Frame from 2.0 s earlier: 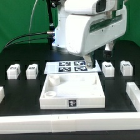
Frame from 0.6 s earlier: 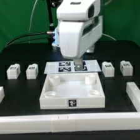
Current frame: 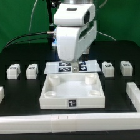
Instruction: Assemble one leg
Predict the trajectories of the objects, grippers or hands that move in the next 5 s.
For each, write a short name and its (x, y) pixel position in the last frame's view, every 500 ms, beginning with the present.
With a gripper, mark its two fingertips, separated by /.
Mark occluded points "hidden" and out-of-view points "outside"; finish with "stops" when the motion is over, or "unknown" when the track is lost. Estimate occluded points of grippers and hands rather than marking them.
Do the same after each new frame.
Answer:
white square tabletop: (72, 91) (72, 91) (72, 91) (72, 91) (72, 91) (73, 90) (74, 89) (75, 90) (80, 91) (88, 94) (97, 96)
gripper: (77, 71)/(84, 61) (72, 69)/(72, 59) (70, 70)/(69, 60) (70, 75)/(69, 64) (66, 81)/(66, 69) (66, 78)/(66, 71) (66, 75)/(66, 74) (66, 75)/(66, 74) (70, 76)/(70, 75) (80, 79)/(80, 78) (91, 82)/(91, 81)

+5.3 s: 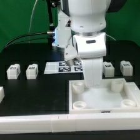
gripper: (91, 82)/(90, 81) (90, 85)/(89, 79) (91, 88)/(89, 76) (88, 73)/(87, 63) (81, 65)/(84, 56) (76, 64)/(91, 57) (88, 60)/(107, 57) (109, 57)/(128, 54) (108, 56)/(126, 53) (110, 53)/(129, 53) (118, 58)/(137, 58)

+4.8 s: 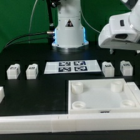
white table leg with tags: (126, 68) (126, 68) (126, 68) (126, 68) (126, 68) (126, 68) (127, 68) (128, 66) (126, 59) (125, 57) (125, 55)
gripper: (115, 53)/(134, 54) (118, 58)/(136, 58) (119, 61)/(137, 59) (123, 66)/outside (123, 68)/outside (121, 70)/(139, 69) (122, 70)/(134, 69) (125, 70)/(133, 69) (122, 60)/(131, 60) (122, 54)/(130, 53) (122, 57)/(131, 56)

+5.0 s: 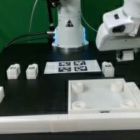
white table leg with tags: (125, 55) (124, 53) (123, 51) (127, 53) (129, 59) (131, 66) (132, 72) (131, 78) (131, 81) (130, 84) (130, 87)
gripper: (122, 57)/(131, 56) (119, 50)/(129, 49) (118, 50)/(129, 48) (121, 51)/(131, 50) (122, 61)/(133, 59) (123, 61)/(135, 59) (128, 68)/(139, 66) (126, 76)/(138, 74) (126, 77)/(138, 75) (127, 79)/(138, 77) (125, 84)/(137, 82)

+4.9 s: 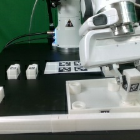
white table leg with tags: (130, 86) (129, 89) (127, 89) (128, 89) (128, 89) (128, 89) (128, 89) (128, 89) (128, 89) (128, 88) (129, 88)
gripper: (126, 83)/(137, 81) (124, 85)/(136, 83) (122, 86)/(134, 84) (115, 85)/outside (117, 83)/outside (117, 82)/outside (119, 83)/outside (118, 86)/outside (116, 88)/outside (123, 85)/(135, 82) (124, 85)/(137, 82)

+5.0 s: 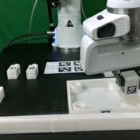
white table leg with tags: (129, 88) (129, 88) (130, 89) (131, 90) (131, 91) (131, 91) (131, 91) (131, 91) (132, 91) (132, 91) (130, 91)
gripper: (124, 85)/(137, 82) (122, 83)/(136, 85) (125, 82)/(135, 87) (127, 81)/(136, 88) (121, 80)/outside (120, 83)/outside (120, 87)/outside (123, 88)/outside (127, 87)/(139, 84) (125, 86)/(139, 85) (126, 85)/(138, 88)

